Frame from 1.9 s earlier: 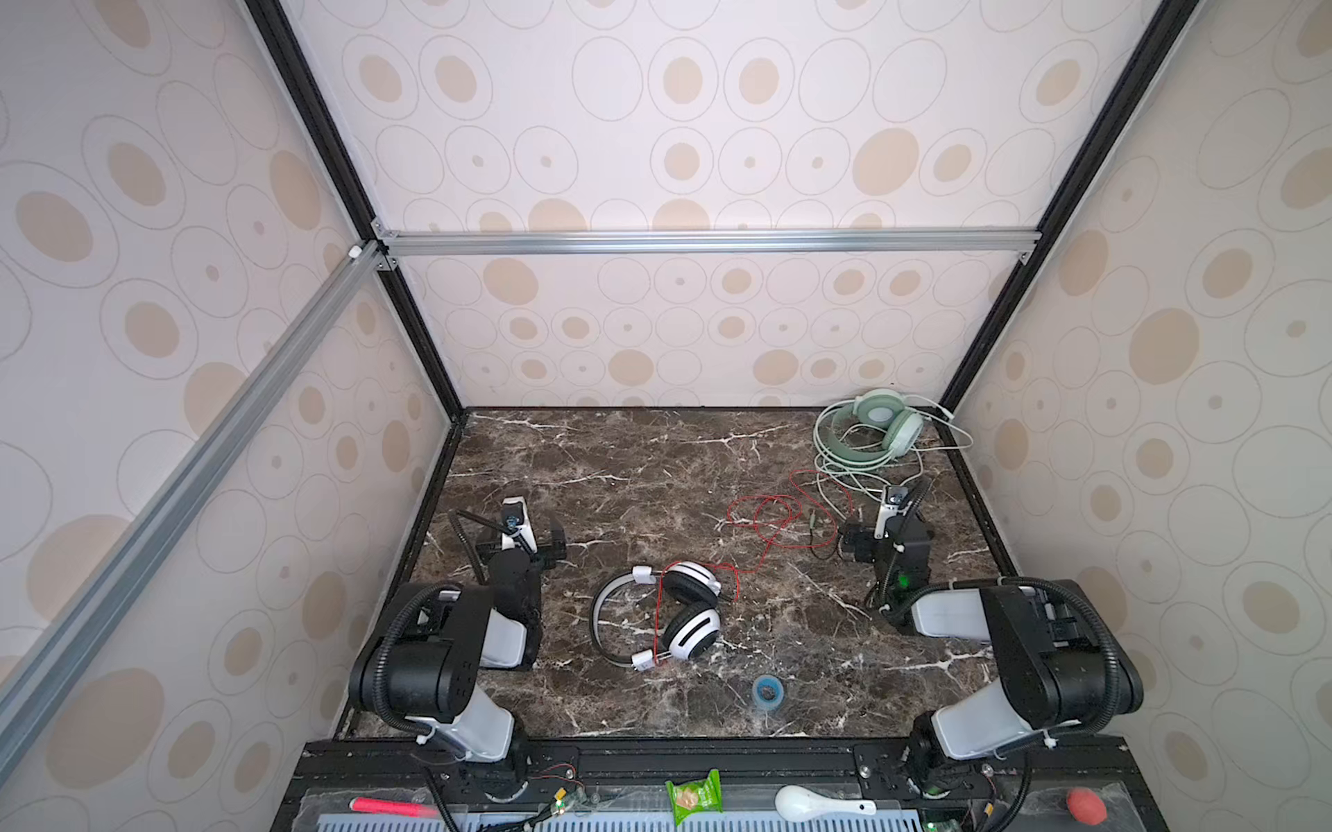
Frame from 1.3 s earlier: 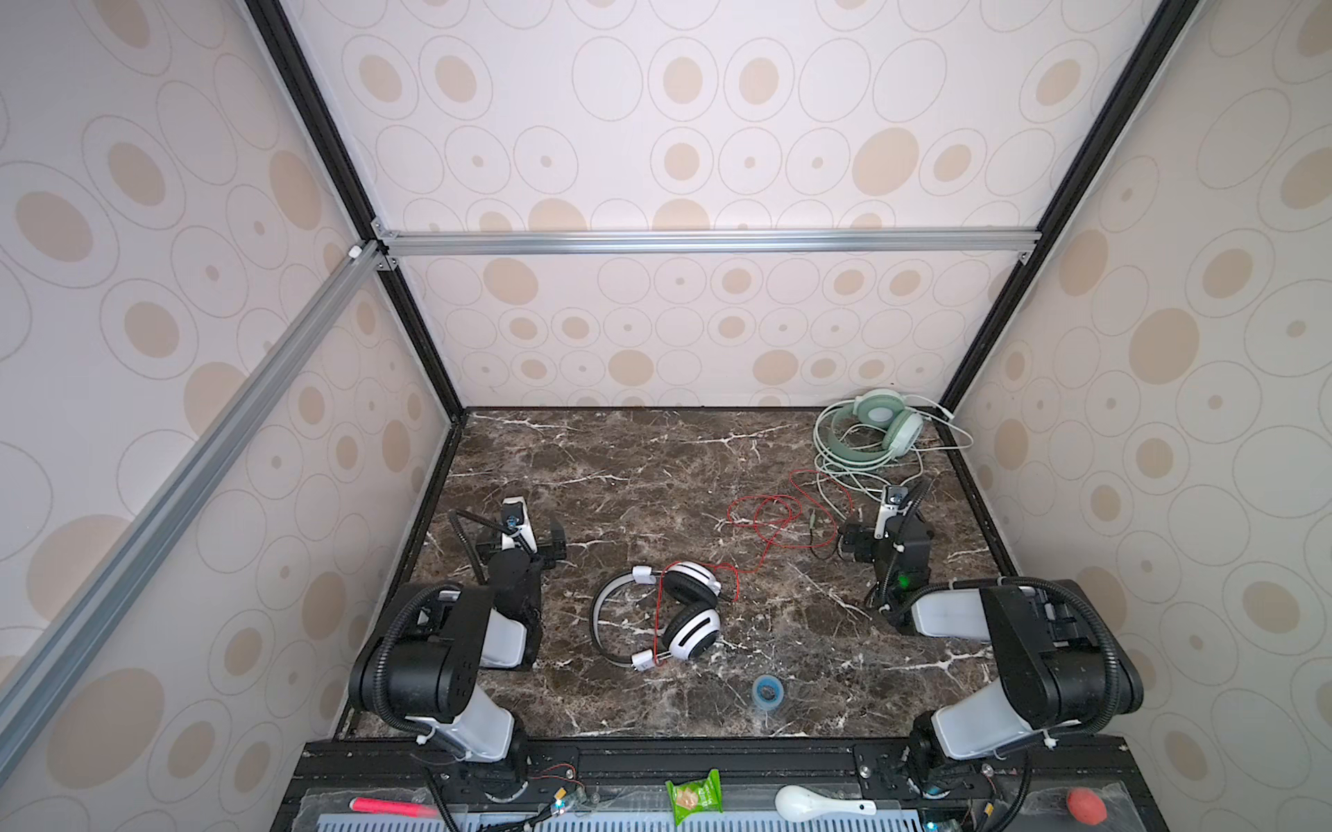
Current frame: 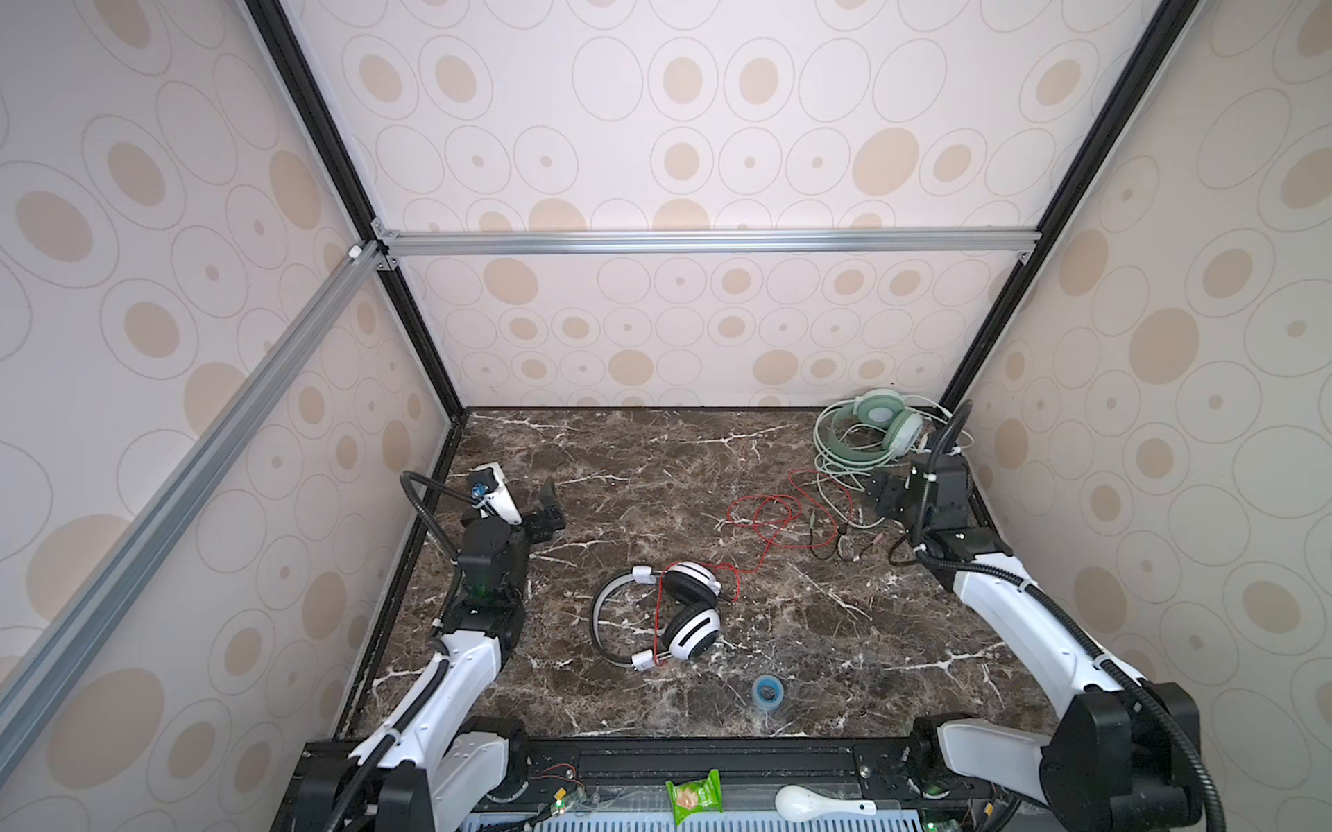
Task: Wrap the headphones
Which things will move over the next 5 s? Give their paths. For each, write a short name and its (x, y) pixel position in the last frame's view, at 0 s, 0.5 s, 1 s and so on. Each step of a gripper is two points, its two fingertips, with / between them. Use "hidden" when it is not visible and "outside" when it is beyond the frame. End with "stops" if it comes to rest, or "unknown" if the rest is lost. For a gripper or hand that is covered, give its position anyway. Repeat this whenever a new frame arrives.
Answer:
white and black headphones with red cable: (664, 614) (664, 614) (664, 614) (664, 614) (664, 614) (658, 573) (647, 518) (656, 487) (679, 462) (705, 468) (732, 475)
robot's left gripper: (501, 492)/(552, 478) (545, 563)/(590, 540) (574, 614)/(618, 596) (579, 632)/(617, 618) (595, 621)/(602, 619) (584, 559)/(585, 559) (605, 471)/(606, 472) (621, 448)/(622, 449) (649, 418)/(650, 418) (661, 396)/(662, 397) (708, 424)/(709, 425)
robot's right gripper: (875, 476)/(930, 491) (803, 537)/(855, 547) (776, 551)/(828, 556) (763, 544)/(811, 544) (761, 546)/(806, 546) (752, 535)/(794, 534) (752, 484)/(792, 485) (759, 470)/(796, 470) (779, 472)/(815, 476) (775, 486)/(810, 490) (770, 475)/(801, 469)

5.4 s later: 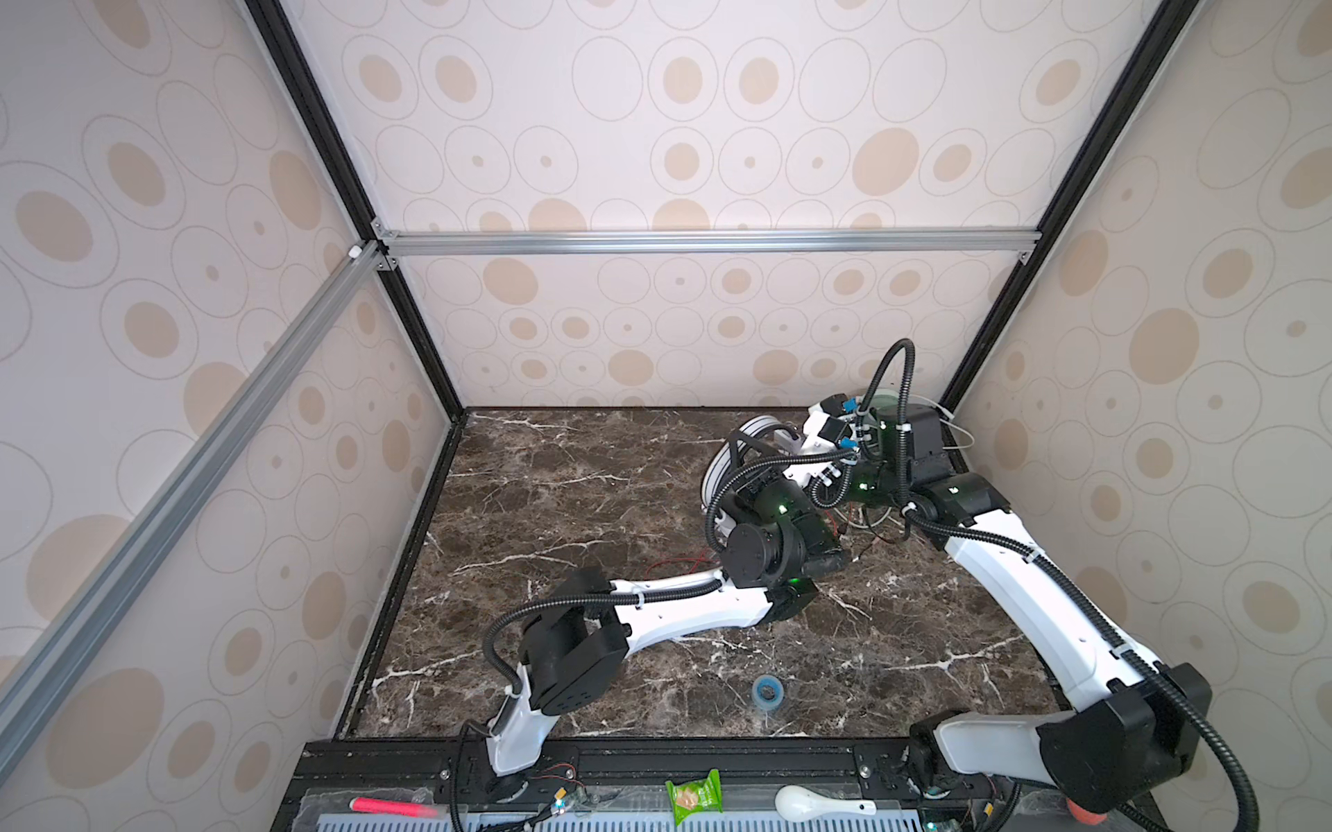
white and black headphones with red cable: (753, 480) (761, 477) (760, 480) (791, 465) (814, 453) (813, 453) (811, 457) (806, 469) (798, 483) (793, 493) (784, 497)
robot's left gripper: (735, 430)/(736, 431) (742, 432)/(743, 433) (735, 422)/(751, 432) (742, 441)/(765, 467) (752, 402)/(796, 417) (616, 267)/(721, 278) (666, 316)/(741, 339) (701, 432)/(755, 444) (703, 447)/(759, 464) (718, 444)/(762, 460) (716, 435)/(750, 448)
robot's right gripper: (767, 477)/(800, 467) (772, 466)/(795, 459) (780, 468)/(794, 462) (818, 458)/(836, 458) (848, 449)/(866, 452) (841, 450)/(859, 453) (839, 451)/(856, 453) (838, 460)/(856, 459) (831, 476)/(850, 477) (824, 486)/(843, 487) (814, 494)/(832, 495)

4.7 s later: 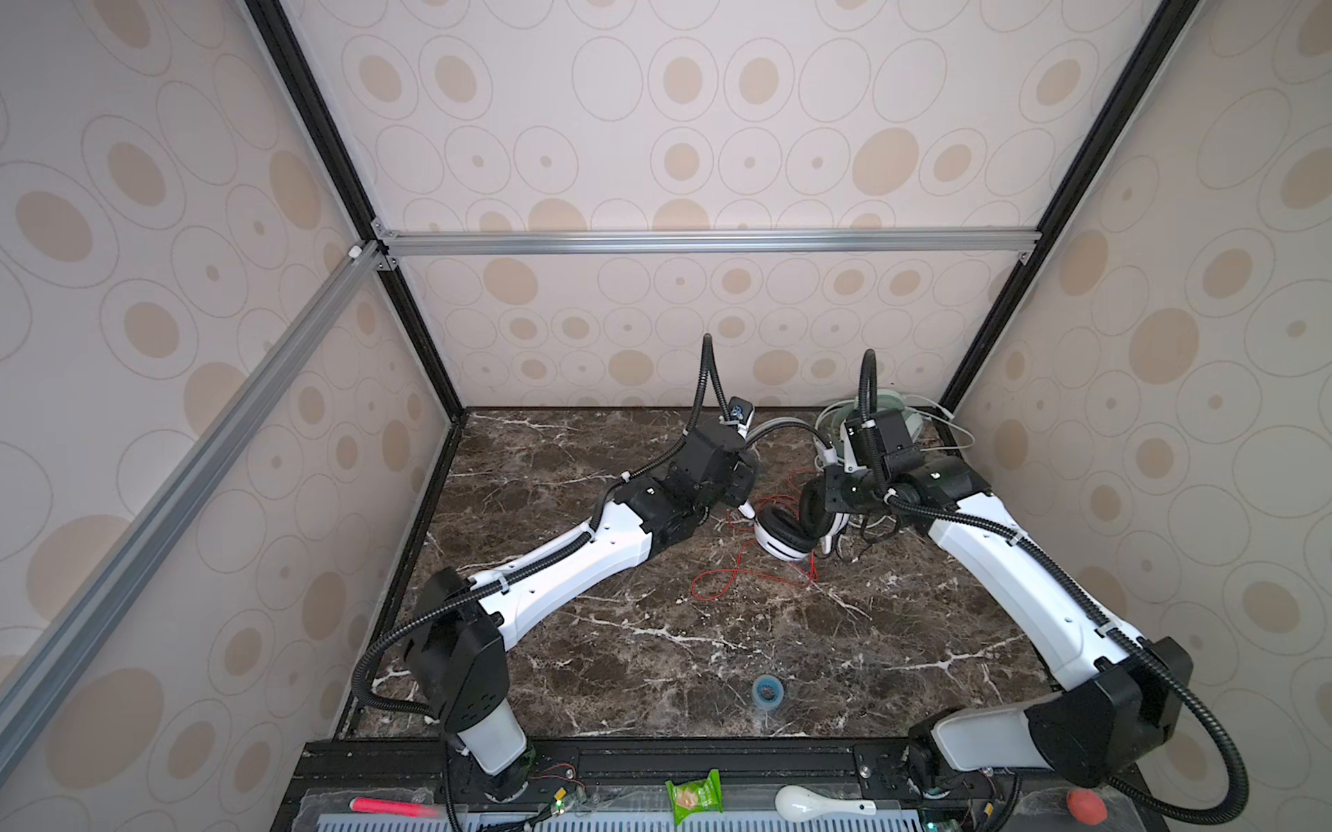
white and black headphones with red cable: (791, 495) (779, 499) (770, 501) (726, 471) (703, 449) (698, 439) (697, 428) (685, 412) (663, 404) (639, 397) (638, 407)
robot's left gripper: (718, 445)/(754, 459) (722, 437)/(744, 447) (724, 446)/(725, 446) (657, 428)/(658, 429) (631, 403)/(632, 403) (621, 403)/(622, 403) (620, 397)/(622, 397) (604, 390)/(605, 390) (583, 391)/(584, 391) (564, 391)/(565, 391) (560, 399)/(561, 398)
robot's right gripper: (820, 488)/(839, 490) (811, 496)/(830, 497) (797, 491)/(819, 491) (775, 494)/(810, 480) (759, 529)/(788, 516) (732, 527)/(756, 521) (710, 520)/(732, 518) (694, 527)/(711, 527) (702, 532)/(705, 532) (720, 549)/(735, 545) (721, 569)/(746, 549)

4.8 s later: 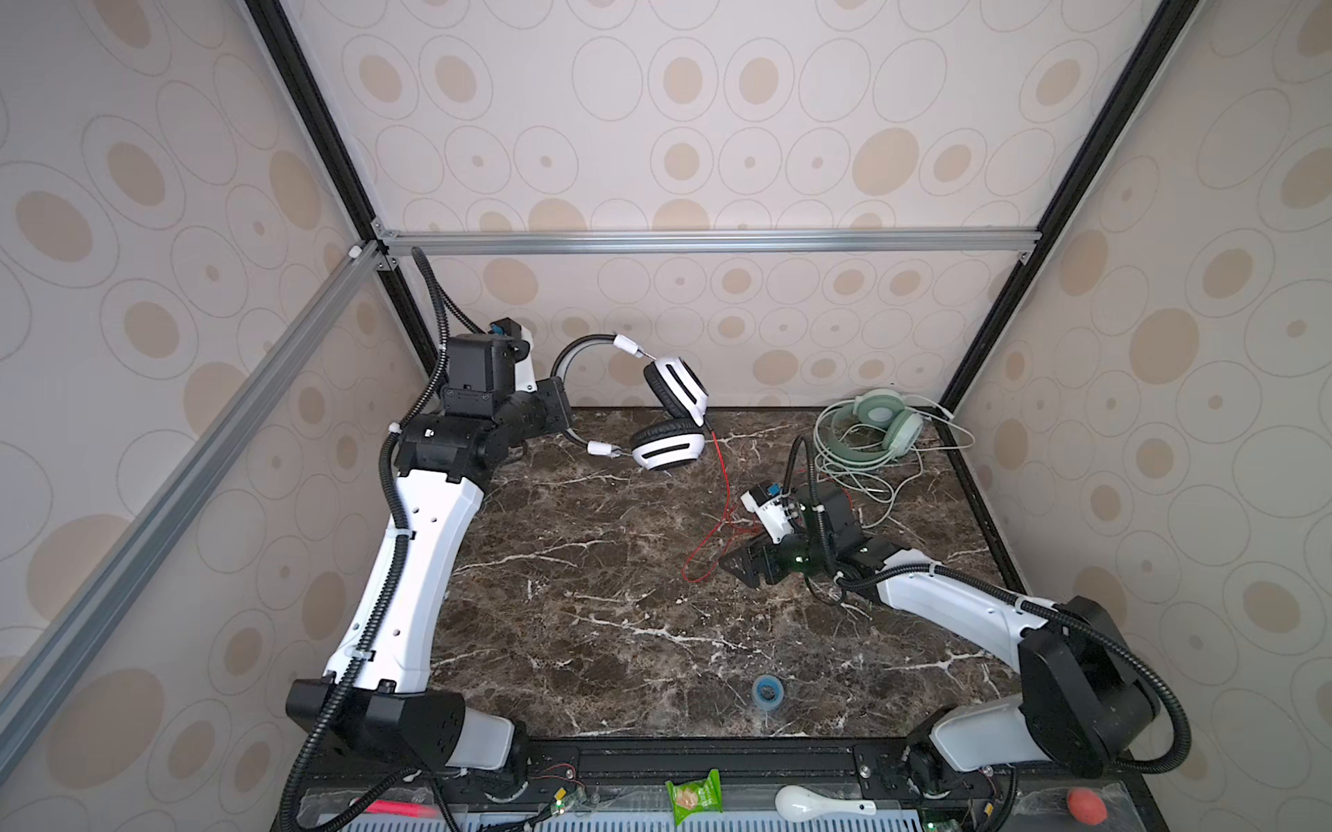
white and black headphones with red cable: (639, 404) (635, 413) (631, 423) (632, 428) (631, 432) (620, 438) (622, 460) (633, 489) (629, 499) (619, 485) (627, 470)
robot's left gripper: (562, 399)/(563, 398) (561, 416)/(562, 416) (556, 422)/(557, 422) (559, 434)/(560, 433) (557, 431)/(558, 431) (543, 433)/(544, 433) (553, 453)/(554, 453) (568, 477)/(569, 477) (561, 475)/(562, 475) (538, 467)/(539, 467) (549, 444)/(550, 444)
robot's right gripper: (721, 562)/(746, 546) (734, 563)/(764, 545) (752, 553)/(779, 541) (747, 548)/(759, 544) (767, 549)/(767, 549) (771, 519)/(771, 518) (707, 469)/(707, 469) (707, 409)/(707, 408) (713, 433)/(713, 433) (796, 481)/(801, 479) (757, 524)/(785, 505)

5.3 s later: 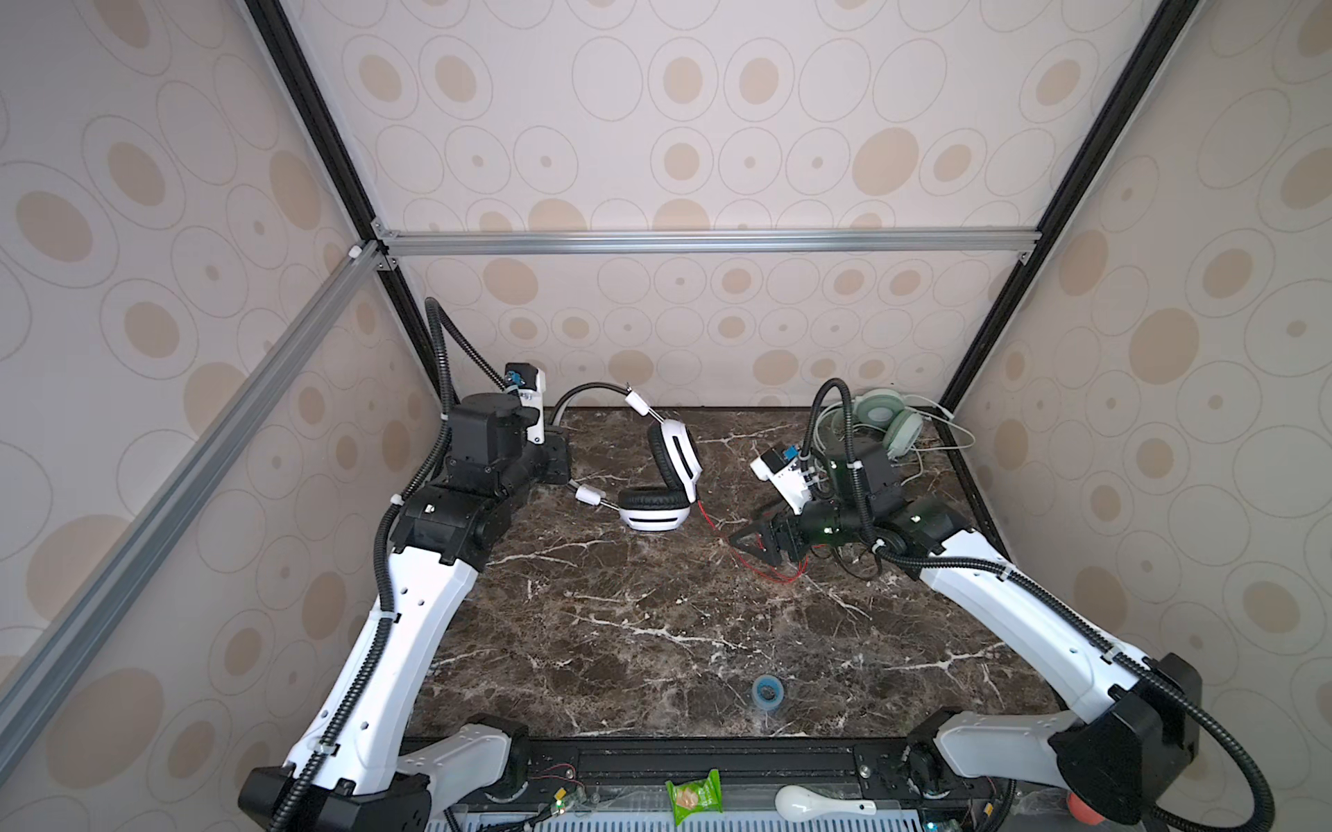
white and black headphones with red cable: (635, 460) (647, 449) (647, 449) (635, 446) (625, 455) (626, 479) (649, 499) (675, 506) stops
robot's left gripper: (561, 431)/(562, 431) (572, 419)/(574, 419) (573, 418)/(574, 418) (558, 424)/(559, 423) (547, 426)/(548, 426) (554, 457)/(555, 457) (583, 470)/(584, 470) (603, 470)/(604, 470) stops
robot's right gripper: (731, 538)/(751, 516) (705, 536)/(724, 523) (701, 554)/(714, 548) (735, 556)/(736, 556) (731, 532)/(731, 532) (716, 487)/(716, 487) (711, 464)/(711, 463) (717, 458)/(718, 457) (715, 439)/(715, 439) (697, 449)/(697, 449) (687, 463)/(688, 463)

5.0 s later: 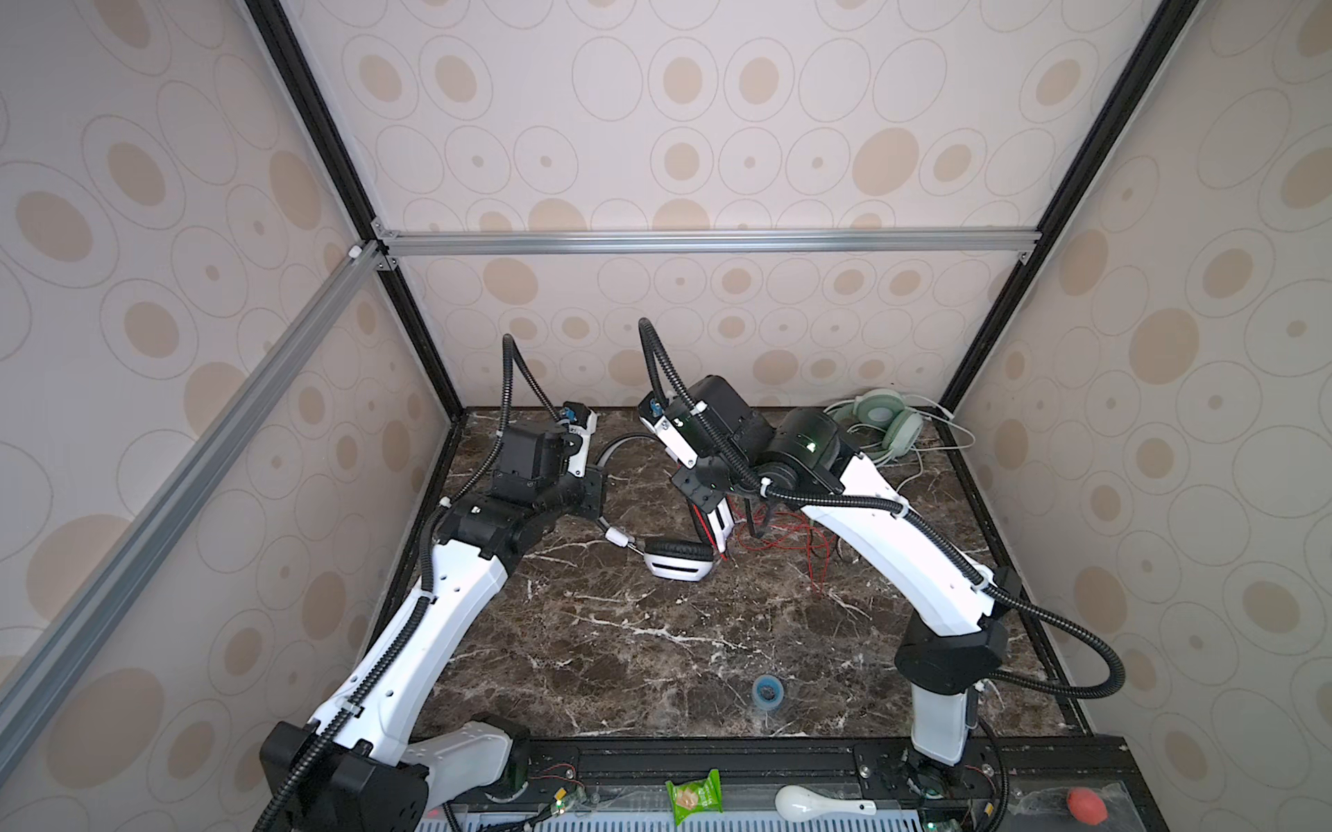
white and black headphones with red cable: (674, 510) (683, 514) (690, 510) (693, 480) (696, 449) (696, 424) (691, 411) (680, 407) (667, 405) (649, 423) (633, 453)
robot's left gripper: (604, 474)/(605, 475) (615, 473)/(616, 473) (621, 471)/(622, 471) (619, 426)/(620, 426) (619, 407)/(620, 407) (623, 403)/(624, 403) (620, 399)/(621, 398) (603, 407)/(603, 407) (595, 416)/(596, 416) (576, 437)/(577, 436) (555, 461)/(556, 461)
robot's right gripper: (687, 463)/(688, 463) (708, 448)/(724, 435) (728, 448)/(762, 433) (759, 486)/(786, 474) (737, 490)/(757, 475) (718, 502)/(734, 490) (722, 519)/(726, 518) (717, 546)/(717, 546) (696, 568)/(696, 568) (669, 536)/(669, 536) (663, 499)/(663, 499)

